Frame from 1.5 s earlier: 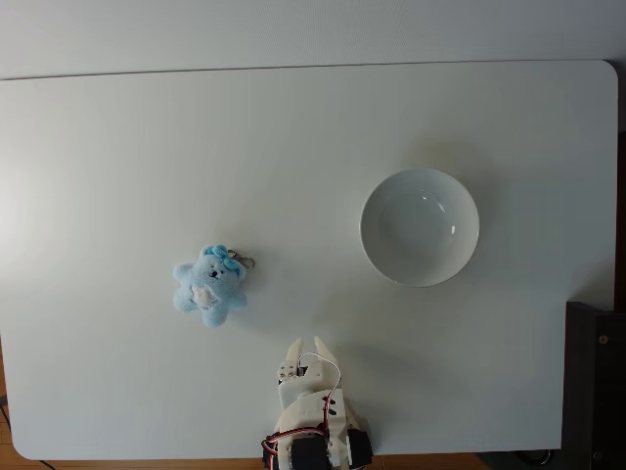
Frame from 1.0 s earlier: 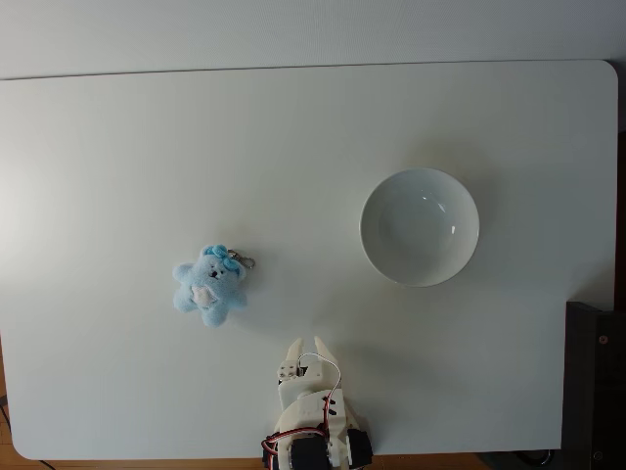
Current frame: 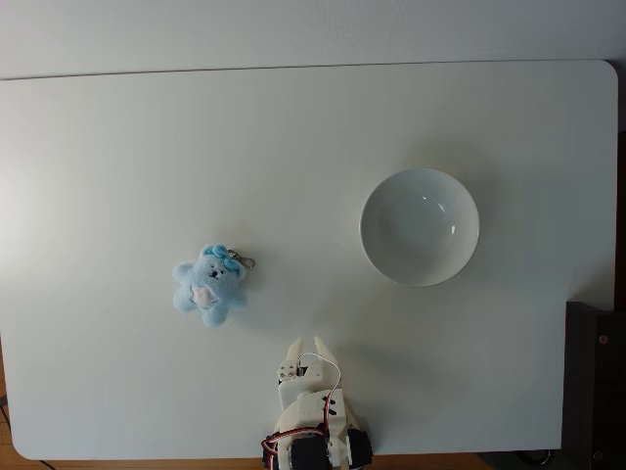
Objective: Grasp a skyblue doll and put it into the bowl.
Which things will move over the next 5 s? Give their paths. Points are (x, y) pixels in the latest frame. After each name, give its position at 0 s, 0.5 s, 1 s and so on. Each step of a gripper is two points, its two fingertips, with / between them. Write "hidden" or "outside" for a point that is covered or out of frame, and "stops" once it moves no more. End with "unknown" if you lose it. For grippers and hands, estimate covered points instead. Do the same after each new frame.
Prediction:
gripper: (311, 320)/(304, 320) (311, 320)/(304, 320) (311, 320)/(304, 320) (316, 322)/(259, 320) (332, 335)/(236, 324) (335, 343)/(221, 336) (323, 313)/(205, 313) (275, 235)/(169, 244) (238, 231)/(145, 251) (238, 259)/(147, 285) (218, 258)/(140, 297)

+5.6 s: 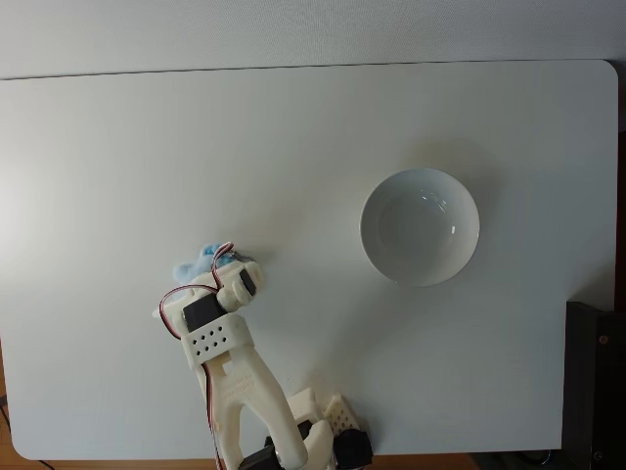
sky-blue plush doll: (210, 285) (216, 281) (219, 275) (219, 270) (232, 256) (292, 240) (397, 229) (428, 208) (447, 215) (426, 207) (410, 226)
gripper: (224, 253)/(152, 289) (222, 241)/(176, 268) (218, 240)/(208, 246) (216, 238)/(205, 244) (204, 217)/(190, 224) (313, 204)/(295, 205) (433, 204)/(414, 198) (459, 176)/(442, 170) (477, 187)/(463, 180) (486, 201)/(409, 162) (485, 204)/(400, 161)

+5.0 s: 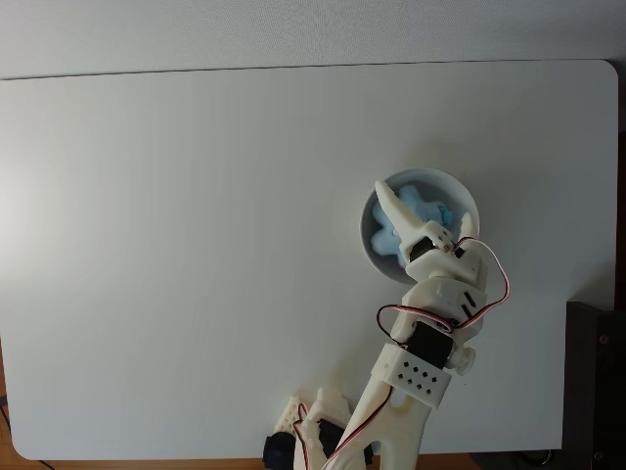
gripper: (485, 206)/(398, 161) (440, 166)/(423, 161) (300, 235)/(300, 235) (304, 339)/(304, 339) (308, 313)/(308, 313) (311, 306)/(311, 306) (319, 311)/(319, 311) stops

